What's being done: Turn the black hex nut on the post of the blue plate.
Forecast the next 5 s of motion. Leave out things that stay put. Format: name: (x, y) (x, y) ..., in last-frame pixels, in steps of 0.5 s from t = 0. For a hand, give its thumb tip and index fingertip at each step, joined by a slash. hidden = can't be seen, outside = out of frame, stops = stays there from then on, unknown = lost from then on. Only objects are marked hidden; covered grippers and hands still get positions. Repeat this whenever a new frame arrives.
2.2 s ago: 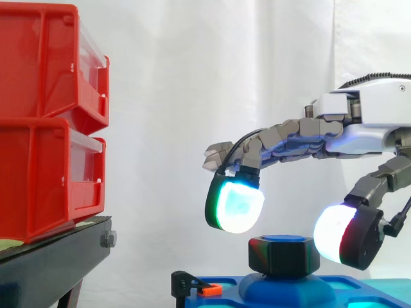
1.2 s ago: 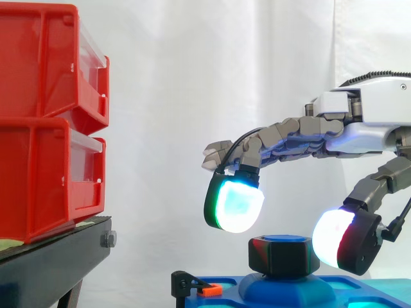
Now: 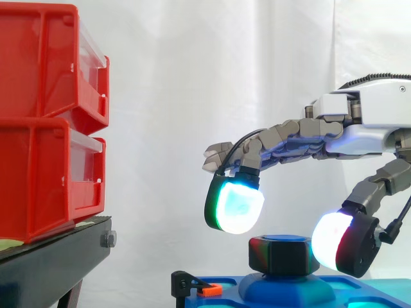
five-fingered robot hand: (320, 259)/(238, 230) (326, 261)/(239, 232) (327, 265)/(240, 234) (321, 277)/(235, 245) (316, 286)/(230, 253) (318, 283)/(232, 253) (321, 279)/(237, 255) (322, 274)/(238, 255) (326, 268)/(239, 253) (325, 257)/(242, 247) (323, 252)/(245, 243)

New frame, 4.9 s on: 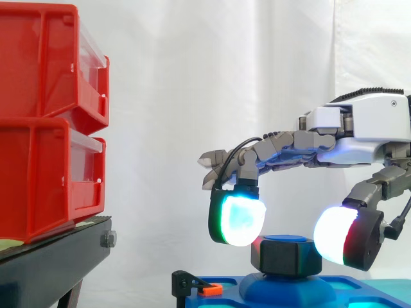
five-fingered robot hand: (323, 252)/(245, 243) (323, 253)/(245, 243) (326, 254)/(246, 244) (335, 258)/(247, 245) (345, 261)/(249, 245) (353, 264)/(252, 245) (358, 264)/(255, 245) (361, 262)/(259, 244) (365, 262)/(270, 246) (373, 263)/(291, 251) (379, 251)/(302, 243)

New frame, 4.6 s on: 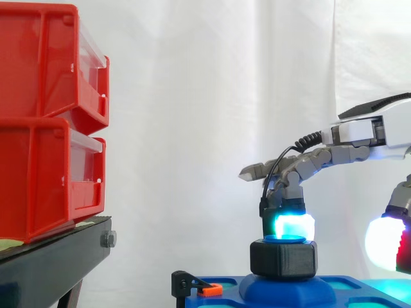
five-fingered robot hand: (375, 263)/(295, 252) (380, 248)/(303, 241) (381, 234)/(303, 226) (372, 216)/(288, 204) (341, 189)/(254, 173) (332, 211)/(244, 188) (322, 241)/(232, 212) (325, 257)/(232, 235) (325, 264)/(232, 248) (316, 259)/(232, 245) (306, 258)/(231, 244)

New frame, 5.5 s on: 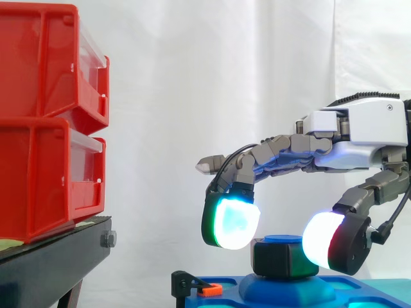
five-fingered robot hand: (311, 258)/(236, 246) (314, 259)/(238, 246) (325, 261)/(240, 247) (334, 261)/(242, 247) (343, 251)/(251, 242) (351, 247)/(257, 240) (354, 251)/(258, 241) (364, 253)/(266, 242) (367, 244)/(270, 234) (357, 222)/(265, 208) (347, 199)/(260, 182)

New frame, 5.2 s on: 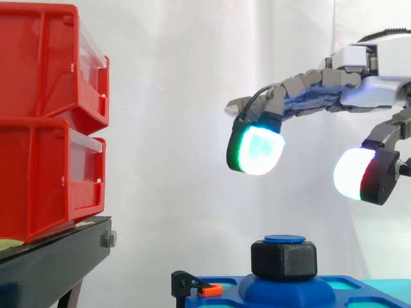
five-fingered robot hand: (343, 191)/(258, 171) (334, 218)/(245, 195) (324, 245)/(232, 218) (317, 266)/(223, 238) (321, 266)/(228, 242) (325, 267)/(232, 246) (329, 269)/(235, 248) (328, 272)/(236, 250) (331, 274)/(239, 252) stops

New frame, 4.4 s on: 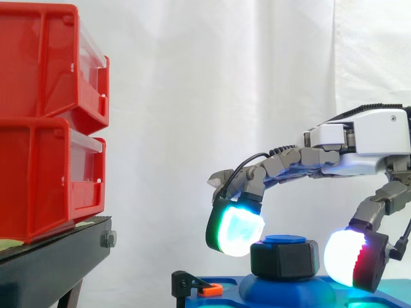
five-fingered robot hand: (333, 277)/(240, 253) (332, 276)/(240, 253) (334, 276)/(242, 254) (341, 276)/(245, 254) (347, 276)/(249, 254) (357, 276)/(257, 254) (361, 270)/(267, 251) (367, 262)/(277, 246) (372, 244)/(286, 231) (375, 211)/(290, 204) (360, 186)/(273, 179)

